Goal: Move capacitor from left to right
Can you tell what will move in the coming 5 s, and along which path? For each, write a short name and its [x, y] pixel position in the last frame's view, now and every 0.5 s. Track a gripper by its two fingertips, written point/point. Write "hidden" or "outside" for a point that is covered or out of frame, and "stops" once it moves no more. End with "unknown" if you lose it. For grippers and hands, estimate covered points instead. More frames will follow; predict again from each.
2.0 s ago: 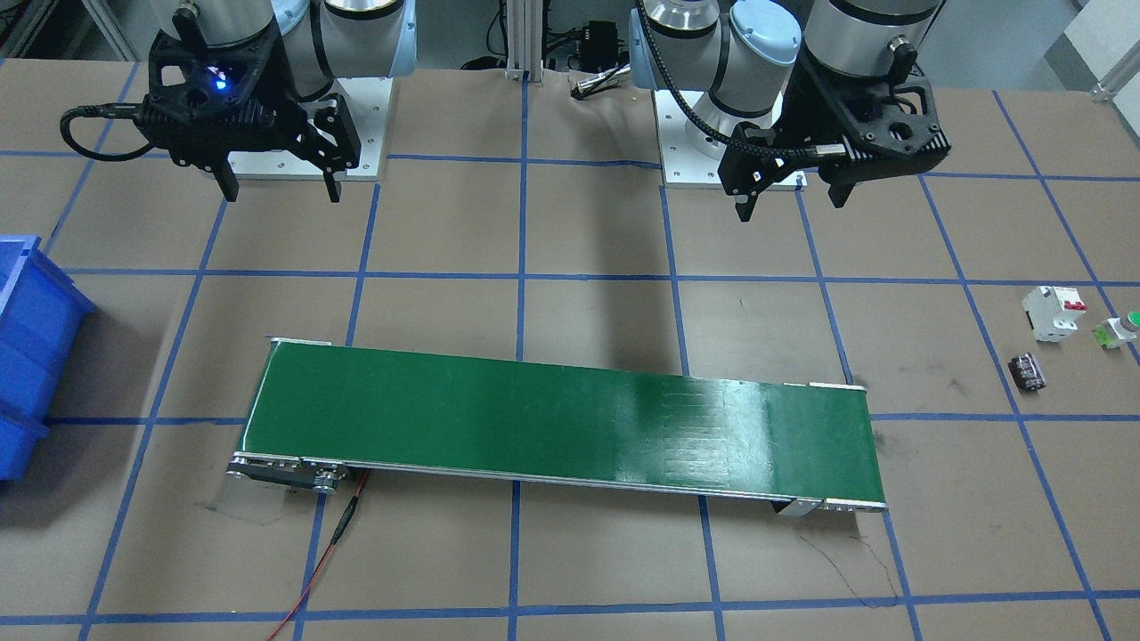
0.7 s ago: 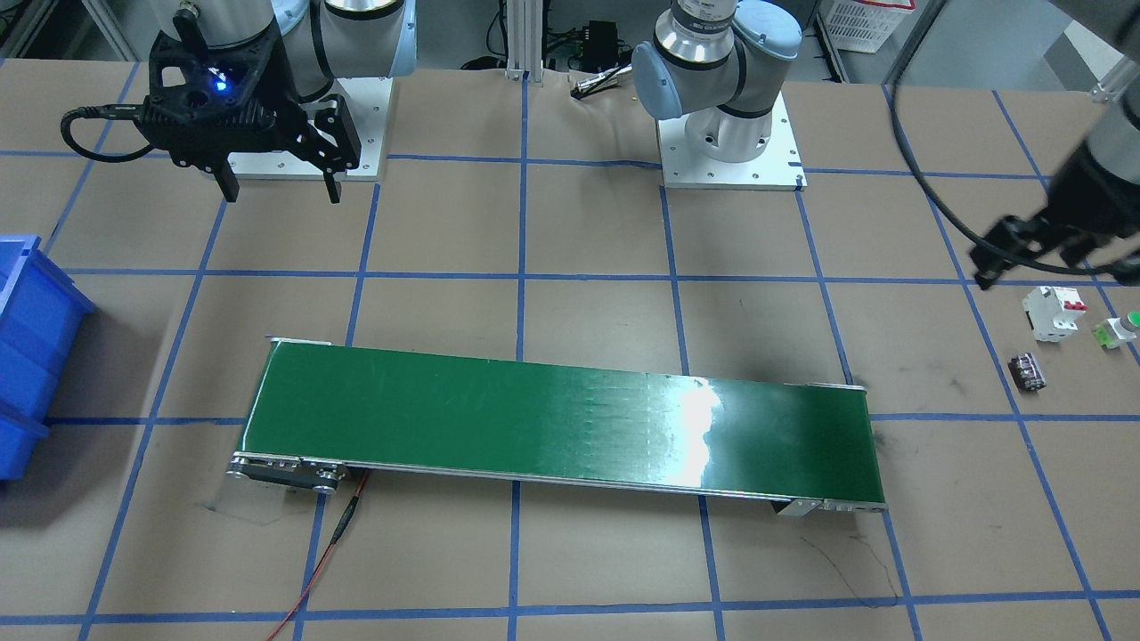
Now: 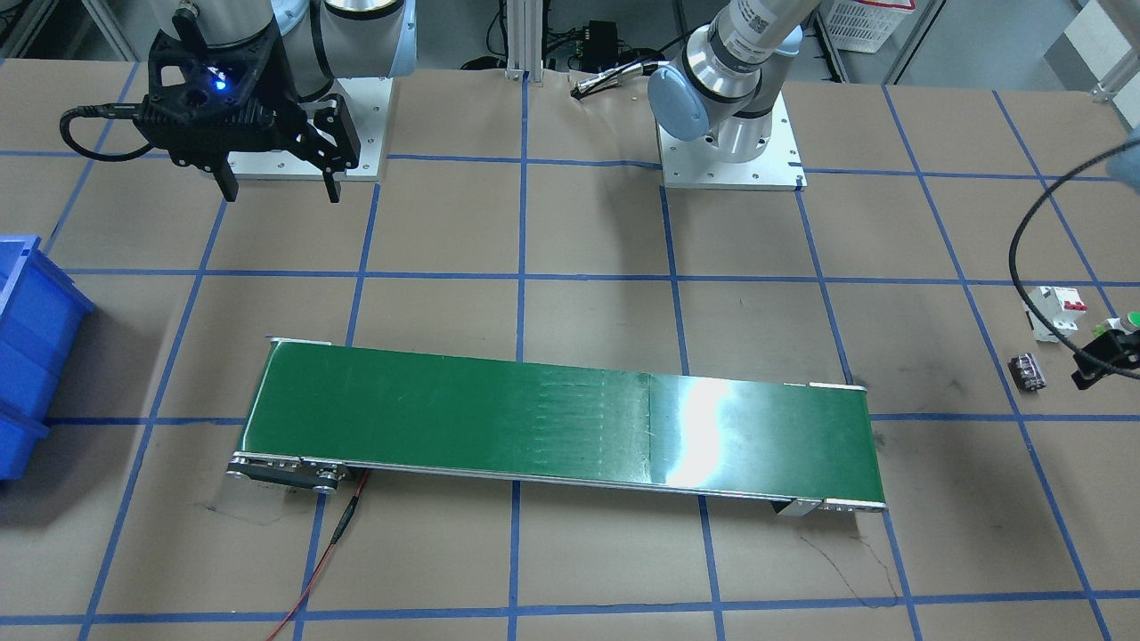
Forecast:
small black capacitor: [1026, 372] [1026, 372] [1026, 372] [1026, 372] [1026, 372] [1026, 372] [1028, 366] [1031, 357] [961, 383] [888, 410] [845, 424]
robot's left gripper: outside/[1079, 383] [1100, 382]/[1042, 385] [1073, 375]/[1017, 375] [1052, 377]/[999, 376] [1044, 376]/[1000, 374] [1040, 370]/[1009, 368] [1028, 371]/[1010, 370] [1032, 355]/[1014, 353] [984, 374]/[961, 371] [892, 402]/[869, 398] [855, 417]/[831, 413]

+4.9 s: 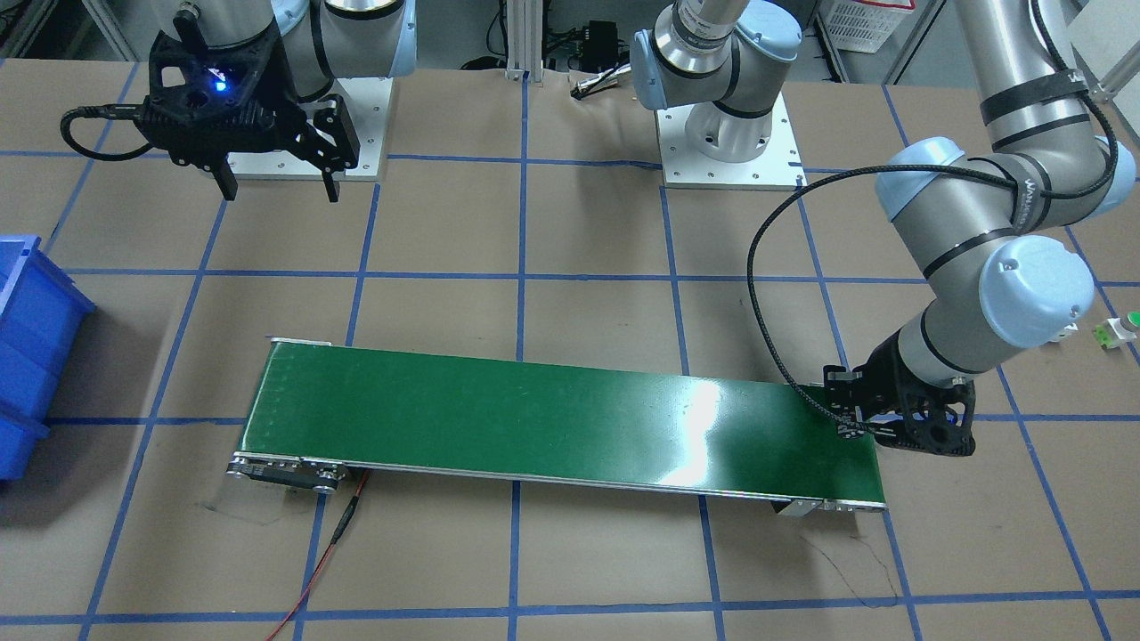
small black capacitor: [848, 422] [832, 432] [809, 438] [775, 436] [740, 431] [711, 429] [679, 427] [647, 424] [614, 421] [581, 418] [547, 415]
robot's left gripper: [857, 412]/[833, 409] [844, 428]/[820, 425] [831, 429]/[805, 425] [842, 425]/[796, 422] [820, 347]/[743, 345] [816, 243]/[730, 240] [803, 262]/[715, 255] [793, 279]/[704, 267] [789, 273]/[702, 260] [788, 265]/[701, 252] [792, 262]/[705, 250]
robot's right gripper: [331, 197]/[237, 195] [332, 197]/[238, 196] [331, 198]/[237, 196] [331, 198]/[237, 196] [332, 200]/[238, 198] [334, 218]/[241, 216] [364, 302]/[284, 303] [376, 373]/[299, 374] [384, 387]/[318, 388] [381, 384]/[317, 385] [388, 386]/[325, 391]

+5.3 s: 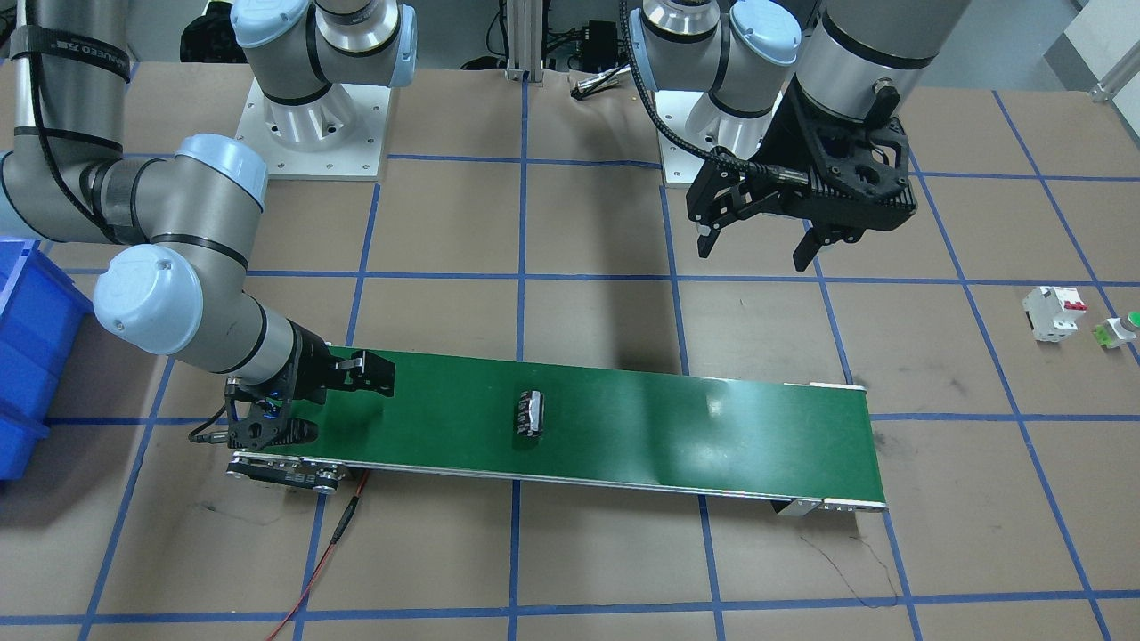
small black capacitor: [529, 413] [495, 410] [460, 408] [427, 405] [395, 403] [363, 401] [228, 397] [26, 392] hidden hidden hidden
robot's right gripper: [389, 387]/[326, 394] [390, 388]/[327, 395] [388, 396]/[325, 402] [397, 399]/[334, 402] [406, 402]/[346, 403] [376, 407]/[347, 407] [300, 427]/[272, 429] [35, 419]/outside outside outside outside

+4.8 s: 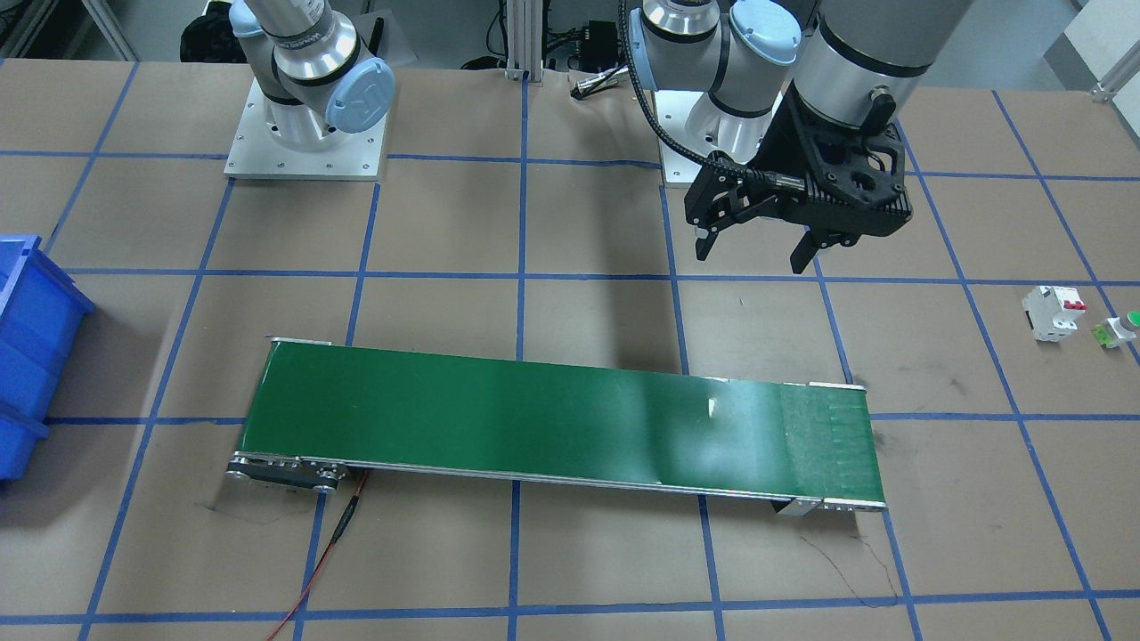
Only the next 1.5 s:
robot's right gripper: outside [43, 262]/outside [204, 202]/[107, 212] [350, 180]/[260, 177]

